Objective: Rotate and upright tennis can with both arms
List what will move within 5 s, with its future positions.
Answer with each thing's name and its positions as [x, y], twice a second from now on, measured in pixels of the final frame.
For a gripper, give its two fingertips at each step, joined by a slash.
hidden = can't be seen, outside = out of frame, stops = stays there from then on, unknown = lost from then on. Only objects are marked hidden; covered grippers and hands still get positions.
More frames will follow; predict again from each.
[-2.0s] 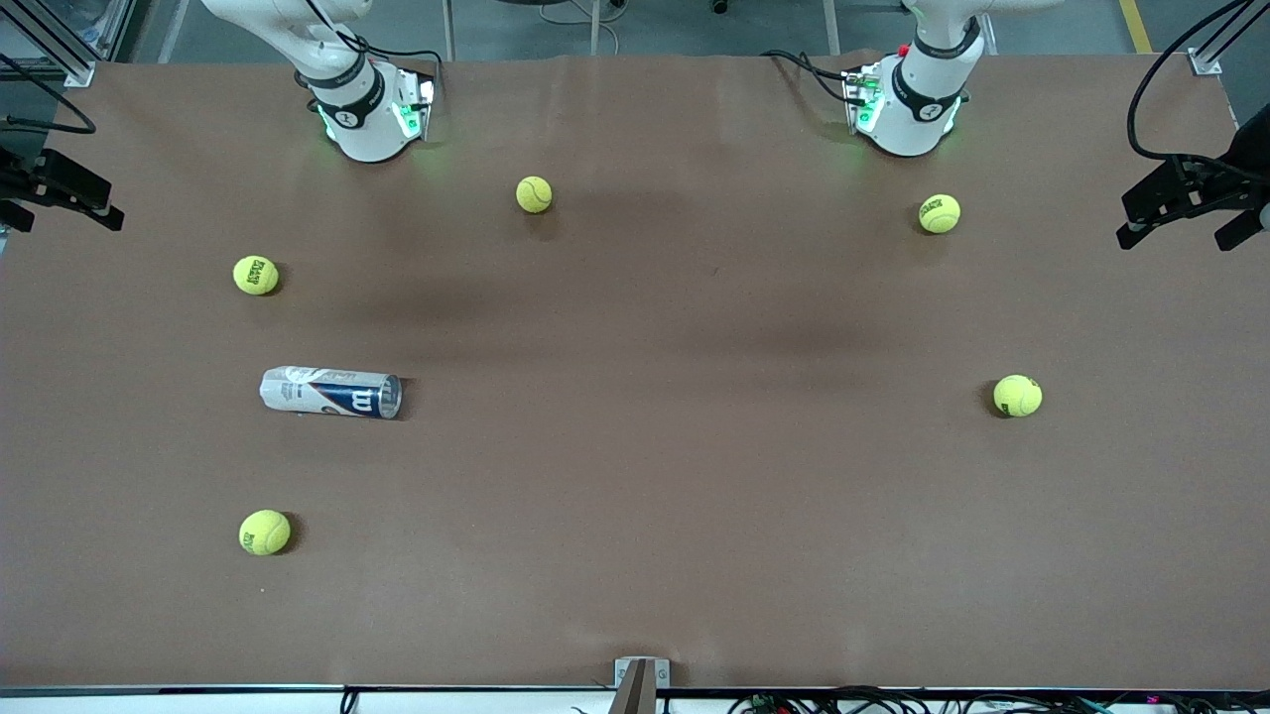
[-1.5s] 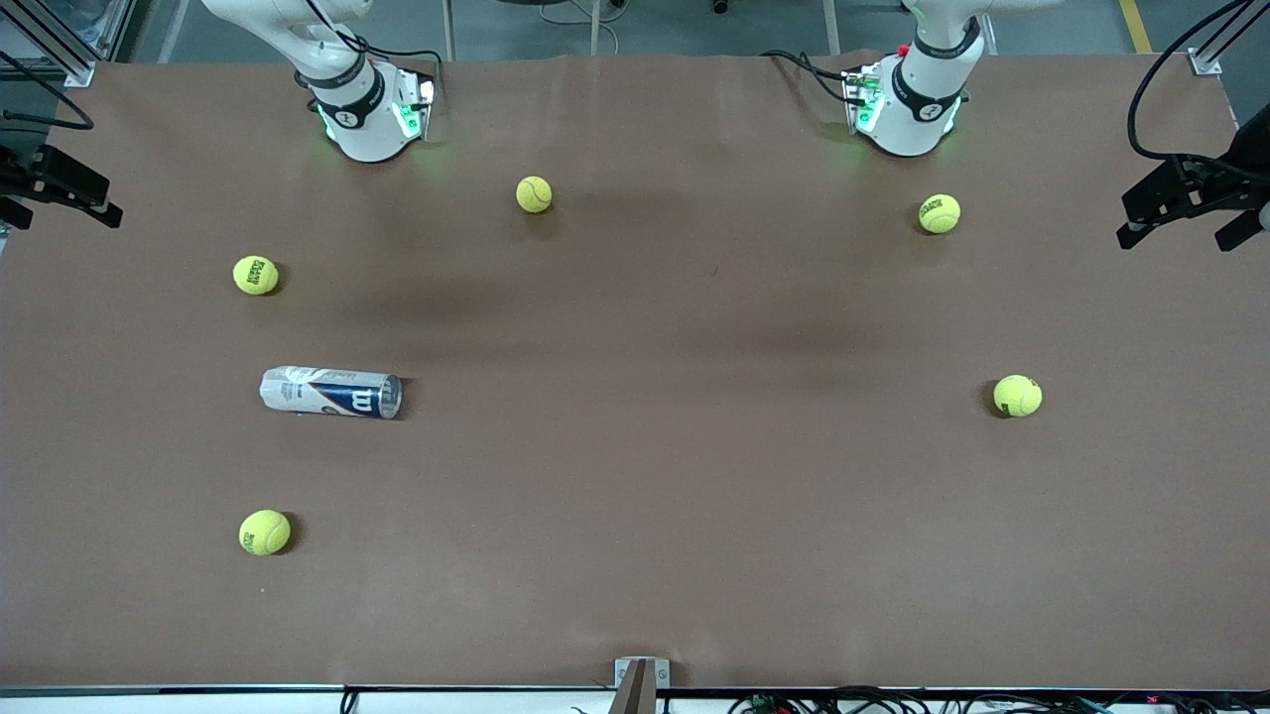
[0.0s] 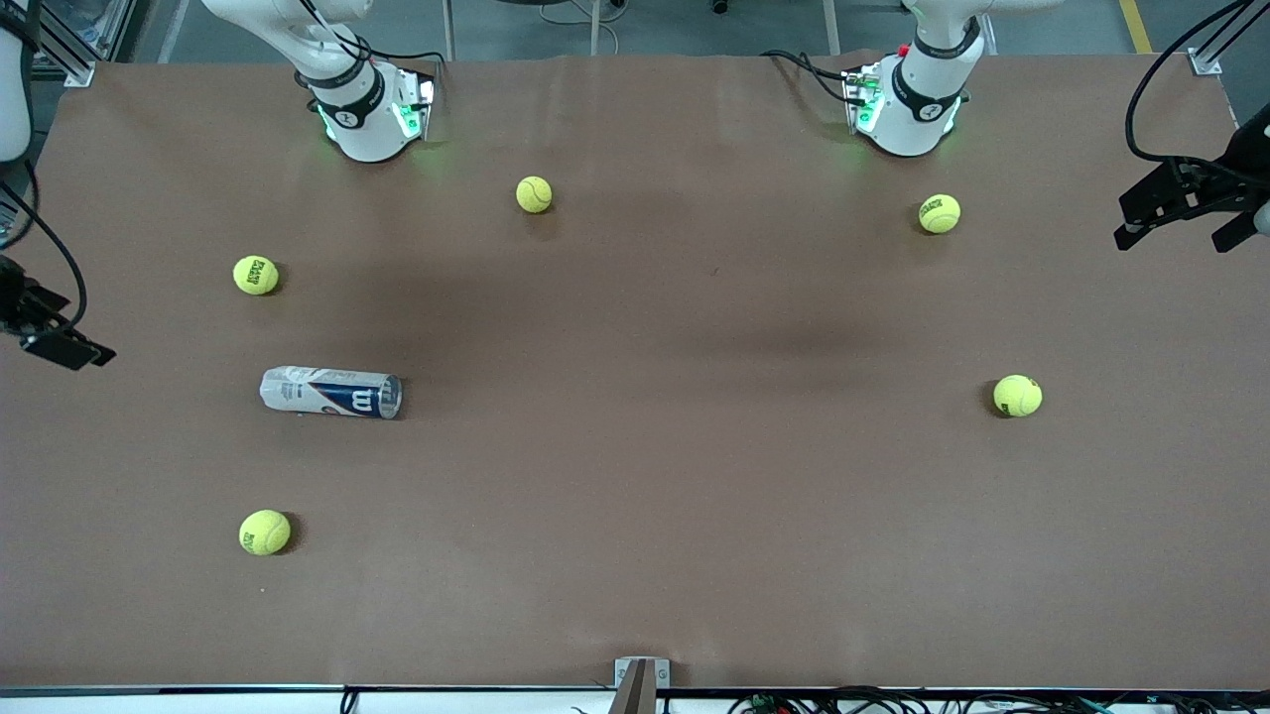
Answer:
white and blue tennis ball can: [331, 393] [331, 393] [331, 393] [331, 393] [331, 393] [331, 393] [330, 396] [329, 399] [346, 399] [376, 401] [407, 403]
robot's right gripper: [64, 309]/[107, 357] [162, 334]/[172, 396] [250, 351]/[250, 408] [280, 357]/[279, 413] [300, 367]/[297, 420] [311, 367]/[306, 418] [326, 371]/[319, 421] [330, 375]/[324, 419] [329, 384]/[325, 416] [343, 381]/[339, 413] [405, 388]/[402, 422]

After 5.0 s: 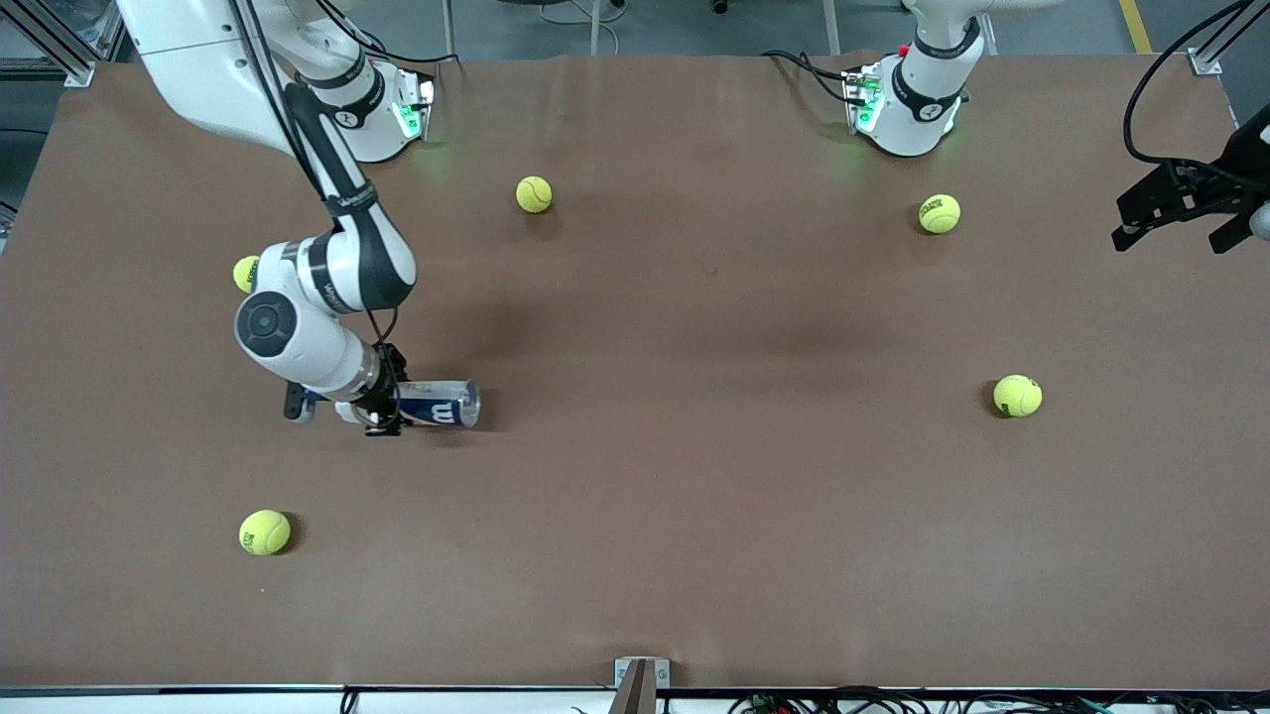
white and blue tennis ball can: [407, 403] [487, 396] [563, 396] [609, 389] [645, 385] [670, 378] [679, 376] stops
robot's left gripper: [1120, 244]/[1210, 246] [1120, 244]/[1210, 246] [1120, 244]/[1210, 246] [1120, 244]/[1210, 246] [1117, 245]/[1207, 247] [1117, 245]/[1207, 247] [1117, 245]/[1207, 247] [1115, 245]/[1205, 247] [1107, 241]/[1195, 244] [1054, 258]/[1135, 263] [972, 301]/[1027, 308]
robot's right gripper: [406, 388]/[403, 422] [482, 383]/[481, 417] [563, 383]/[563, 418] [607, 373]/[609, 407] [642, 374]/[646, 408] [665, 367]/[671, 399] [673, 363]/[679, 397] [673, 356]/[680, 403] [671, 349]/[678, 397] [672, 345]/[679, 395] [627, 353]/[640, 409]

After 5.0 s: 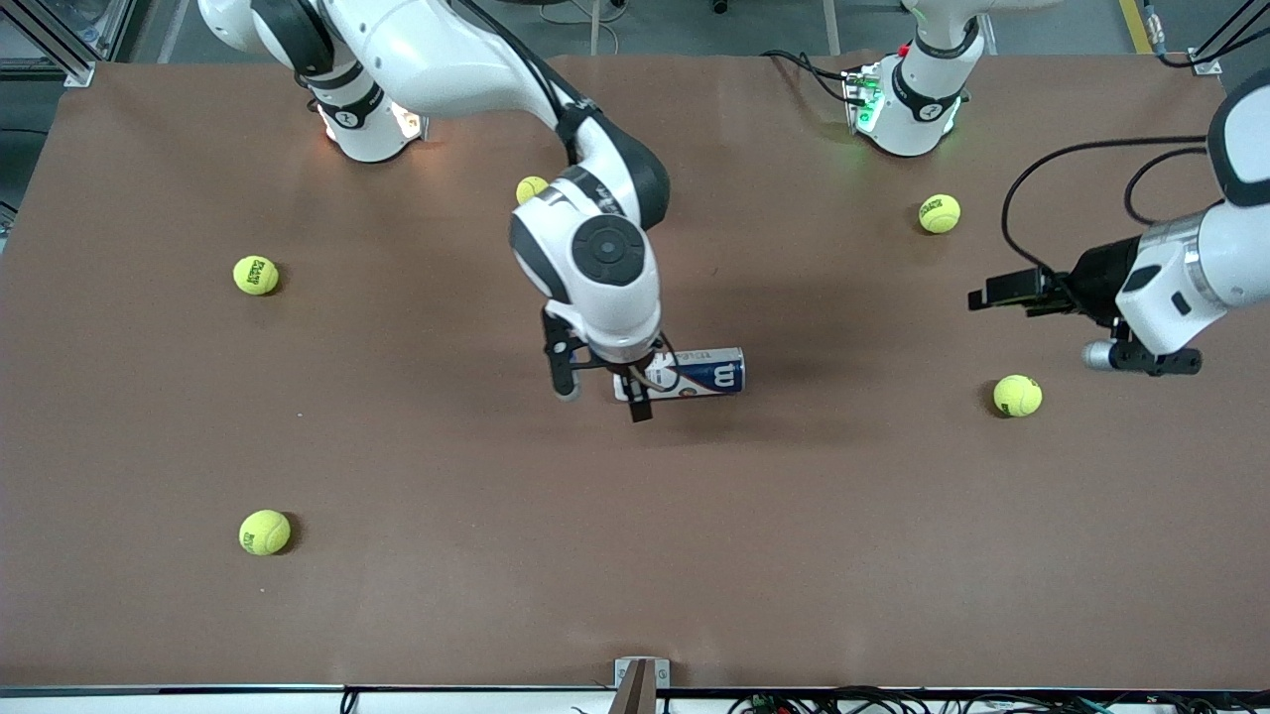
white and blue tennis ball can: [679, 373] [679, 373] [679, 373] [679, 373] [679, 373] [679, 373] [678, 373] [678, 381] [688, 386] [716, 375] [693, 356]
robot's left gripper: [972, 302]/[1026, 308] [894, 352]/[922, 348] [821, 366]/[841, 360] [793, 347]/[807, 352] [755, 348]/[772, 357] [727, 357]/[745, 367] [714, 367]/[730, 374] [719, 386]/[722, 387] [716, 391]/[719, 392] [718, 377]/[722, 377] [694, 346]/[698, 345]
robot's right gripper: [627, 353]/[639, 409] [481, 385]/[510, 439] [352, 380]/[400, 420] [188, 374]/[253, 390] [90, 342]/[164, 347] [48, 334]/[127, 337] [38, 333]/[117, 337] [51, 321]/[129, 324] [56, 309]/[133, 312] [42, 284]/[122, 286] [18, 264]/[104, 260]

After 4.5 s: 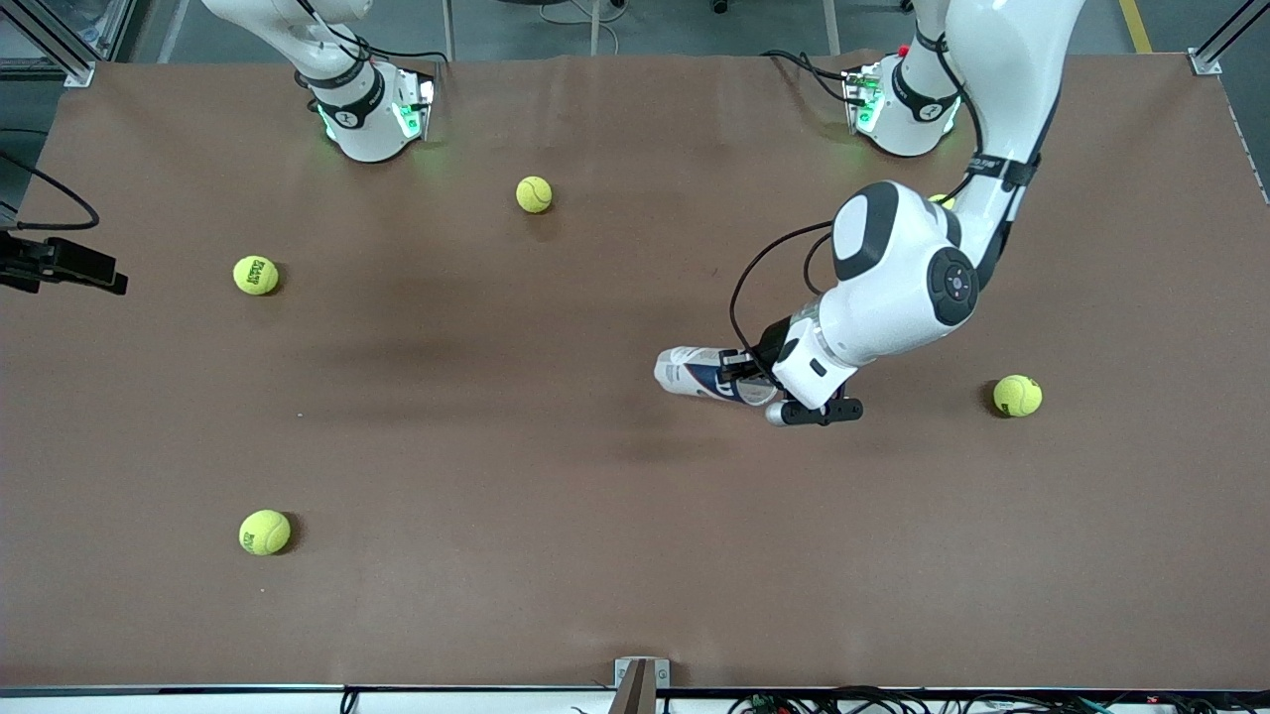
white and blue tennis ball can: [716, 375] [692, 355] [668, 336] [645, 318] [644, 323] [642, 328] stops
robot's left gripper: [719, 377]/[722, 376] [693, 345]/[697, 344] [639, 316]/[642, 315] [620, 316]/[623, 315] [614, 317]/[617, 317] [598, 323]/[619, 319] [580, 323]/[626, 315] [592, 327]/[661, 314] [749, 370]/[823, 347] [964, 355]/[1049, 341] [1119, 280]/[1211, 282]
robot's right gripper: [41, 284]/[122, 286] [17, 263]/[102, 259] outside/[80, 225] outside/[86, 192] outside/[87, 196] outside/[85, 197] [12, 197]/[96, 198] stops

